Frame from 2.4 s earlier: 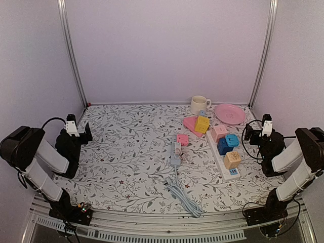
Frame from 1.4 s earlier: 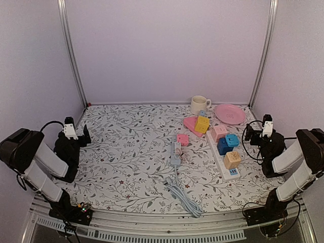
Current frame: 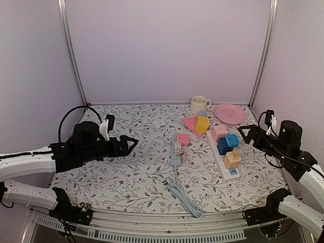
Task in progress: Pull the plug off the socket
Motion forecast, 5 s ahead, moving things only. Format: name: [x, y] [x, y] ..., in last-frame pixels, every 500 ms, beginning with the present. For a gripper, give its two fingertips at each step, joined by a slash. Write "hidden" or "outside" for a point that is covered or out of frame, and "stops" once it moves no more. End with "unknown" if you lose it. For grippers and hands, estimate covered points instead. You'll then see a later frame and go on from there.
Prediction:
blue-grey power strip: [176, 153] [176, 153] [176, 153] [176, 153] [176, 153] [176, 153] [176, 153] [170, 154] [167, 152] [181, 160] [187, 158]
white charger with pink cable: [178, 148] [178, 148] [178, 148] [178, 148] [178, 148] hidden hidden [169, 151] [165, 149] [177, 157] [181, 159]
flat pink plug adapter: [183, 139] [183, 139] [183, 139] [183, 139] [183, 139] [183, 139] [183, 139] [179, 140] [177, 134] [193, 144] [200, 146]
long white power strip: [223, 155] [223, 155] [223, 155] [219, 156] [215, 156] stops
dark blue cube adapter: [225, 146] [225, 146] [225, 146] [222, 146] [218, 147] stops
beige cube adapter: [232, 160] [232, 160] [232, 160] [226, 161] [219, 162] [216, 162] stops
flat light blue plug adapter: [232, 140] [232, 140] [232, 140] [229, 141] [225, 143] [223, 143] [223, 143] [223, 143] hidden [223, 143] [223, 143]
robot's left gripper: [122, 144]/[137, 142] [132, 156]/[149, 156] [123, 151]/[138, 150] [125, 155]/[140, 154] [142, 160]/[158, 161] [167, 144]/[185, 145] [171, 148]/[184, 151] [171, 147]/[175, 148] [162, 146]/[166, 146] [176, 156]/[180, 159] [182, 158]/[186, 161]
robot's right gripper: [240, 128]/[252, 135] [232, 140]/[245, 147] [230, 144]/[243, 152] [206, 159]/[223, 162] [211, 159]/[230, 163] [216, 153]/[234, 158] [219, 151]/[237, 156] [214, 149]/[230, 154] [186, 147]/[203, 151] [192, 143]/[205, 149] [192, 145]/[199, 150]

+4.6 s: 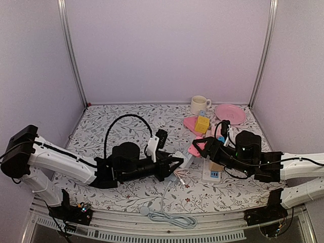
blue-grey power strip: [184, 162] [188, 157] [188, 157] [184, 156] [178, 154] [183, 149] [181, 154] [178, 157] [177, 156] [175, 155] [167, 153]
white charger with pink cable: [179, 159] [182, 159] [181, 159] [177, 158] [166, 154] [146, 144] [116, 143] [114, 157] [113, 159] hidden hidden
flat pink plug adapter: [197, 146] [201, 146] [201, 145] [195, 143] [186, 138] [189, 134] [187, 140] [185, 140] [185, 139] [183, 139] [178, 138]
robot's left gripper: [179, 158]/[183, 160] [183, 159]/[186, 162] [183, 158]/[187, 161] [176, 158]/[179, 162] [165, 153]/[168, 155] [142, 142]/[146, 144] [111, 141]/[114, 141] [109, 158]/[115, 155] [98, 154]/[111, 147] [120, 151]/[133, 150] [148, 160]/[156, 166]
robot's right gripper: [193, 142]/[204, 148] [193, 145]/[198, 149] [194, 144]/[199, 148] [190, 144]/[196, 147] [177, 137]/[185, 139] [182, 133]/[191, 134] [179, 141]/[187, 142] [177, 141]/[184, 142] [177, 141]/[185, 142] [176, 140]/[183, 142] [169, 140]/[174, 140]

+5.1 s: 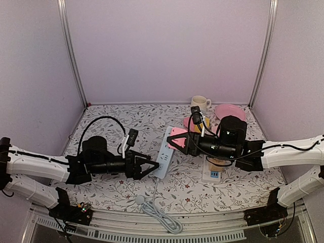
blue-grey power strip: [166, 152] [160, 157] [158, 156] [156, 154] [155, 153] [153, 154] [152, 156] [159, 155] [161, 162] stops
flat pink plug adapter: [177, 138] [174, 142] [172, 141] [169, 139] [168, 139] [168, 139] [169, 141] stops
robot's left gripper: [151, 159]/[159, 166] [163, 160]/[164, 165] [163, 161]/[164, 163] [156, 156]/[158, 158] [157, 157]/[159, 159] [156, 155]/[158, 157] [150, 161]/[153, 162] [157, 157]/[162, 157] [150, 152]/[161, 152] [146, 158]/[151, 160] [153, 158]/[155, 163]
robot's right gripper: [168, 140]/[172, 140] [164, 145]/[165, 143] [164, 145]/[167, 142] [169, 141]/[171, 139] [169, 141]/[170, 141] [168, 141]/[169, 140] [171, 143]/[171, 142] stops

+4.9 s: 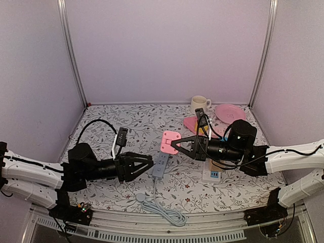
flat pink plug adapter: [171, 142] [168, 142] [163, 139] [161, 139] [129, 136] [115, 142] [110, 149] [115, 150] [115, 150] hidden hidden
robot's left gripper: [152, 159]/[153, 164] [158, 152]/[160, 154] [161, 146]/[162, 147] [159, 148]/[160, 148] [127, 142]/[128, 142] [110, 146]/[112, 145] [109, 153]/[112, 151] [105, 153]/[116, 148] [108, 146]/[120, 142] [121, 149]/[135, 147] [133, 154]/[148, 154]
robot's right gripper: [172, 144]/[173, 144] [169, 145]/[170, 144] [165, 141]/[165, 141] [166, 141]/[167, 141] [176, 138]/[181, 139] [181, 138]/[188, 140] [187, 136]/[194, 138] [190, 138]/[202, 142] [204, 137]/[218, 142] [222, 139]/[233, 148] [224, 138]/[231, 149]

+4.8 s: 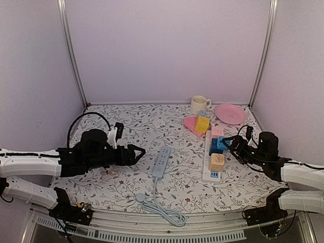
long white power strip: [213, 156] [213, 156] [212, 156] [209, 158] [198, 163] [188, 165] [184, 168] [182, 170] stops
pale pink cube adapter: [217, 134] [217, 134] [217, 133] [213, 134] [200, 139] [187, 141] [179, 141] [177, 143] [180, 145] stops
dark blue cube adapter: [216, 147] [216, 147] [216, 147] [212, 148] [201, 153] [189, 156] [183, 157] [182, 159] stops
beige cube adapter: [216, 162] [216, 162] [216, 162] [212, 163] [201, 170] [191, 172] [186, 174] [185, 176] [188, 178] stops
flat light blue plug adapter: [223, 143] [223, 143] [222, 142] [219, 142] [206, 147] [194, 149] [187, 150] [185, 148] [186, 142] [200, 138] [216, 143]
yellow cube adapter: [202, 124] [202, 124] [202, 124] [200, 124] [192, 123] [186, 121] [182, 120] stops
pink triangular socket: [195, 125] [195, 125] [195, 125] [195, 124] [191, 123] [188, 122] [186, 121] stops
small grey-blue charger: [202, 114] [202, 114] [202, 114] [202, 114] [199, 114] [196, 114] [194, 115] stops
robot's left gripper: [131, 152]/[145, 152] [134, 153]/[149, 153] [134, 151]/[148, 151] [134, 152]/[149, 152] [135, 154]/[150, 154] [142, 158]/[156, 159] [153, 160]/[167, 160] [165, 158]/[180, 158] [169, 159]/[185, 160] [167, 160]/[183, 161] [155, 153]/[171, 154]
robot's right gripper: [223, 140]/[231, 150] [223, 139]/[228, 149] [222, 142]/[224, 146] [221, 143]/[221, 145] [208, 149]/[208, 151] [195, 151]/[196, 153] [187, 150]/[187, 152] [188, 155]/[189, 156] [188, 145]/[188, 146] [203, 140]/[203, 141] [217, 145]/[219, 146]

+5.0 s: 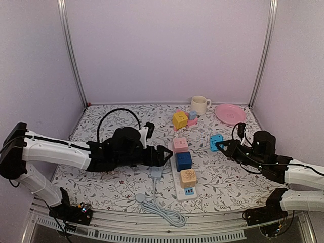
long white power strip: [182, 171] [182, 171] [182, 171] [182, 171] [182, 171] [182, 171] [184, 171] [184, 171] [173, 172] [167, 171] [164, 169]
pale pink cube adapter: [180, 145] [180, 145] [180, 145] [180, 145] [180, 145] [180, 145] [182, 146] [181, 147] [169, 148] [163, 147] [161, 144]
dark blue cube adapter: [184, 160] [184, 160] [184, 160] [184, 160] [184, 160] [184, 161] [186, 161] [188, 161] [179, 161] [174, 161] [171, 159]
beige cube adapter: [188, 178] [188, 178] [188, 178] [188, 178] [188, 178] [188, 178] hidden hidden [188, 177] [184, 178] [180, 178]
flat light blue plug adapter: [216, 142] [220, 156] [214, 175] [214, 176] hidden hidden hidden hidden [214, 176] hidden hidden
robot's left gripper: [157, 153]/[172, 154] [134, 153]/[149, 153] [131, 156]/[145, 155] [132, 157]/[146, 156] [135, 159]/[149, 159] [141, 159]/[156, 159] [152, 163]/[166, 163] [155, 165]/[168, 164] [156, 167]/[168, 164] [157, 168]/[165, 165] [156, 166]/[161, 163]
robot's right gripper: [217, 144]/[218, 145] [221, 155]/[224, 157] [219, 158]/[227, 162] [206, 160]/[219, 164] [190, 169]/[207, 170] [179, 176]/[198, 174] [182, 176]/[194, 174] [190, 173]/[202, 172] [185, 171]/[193, 173] [181, 173]/[187, 174] [174, 176]/[183, 174]

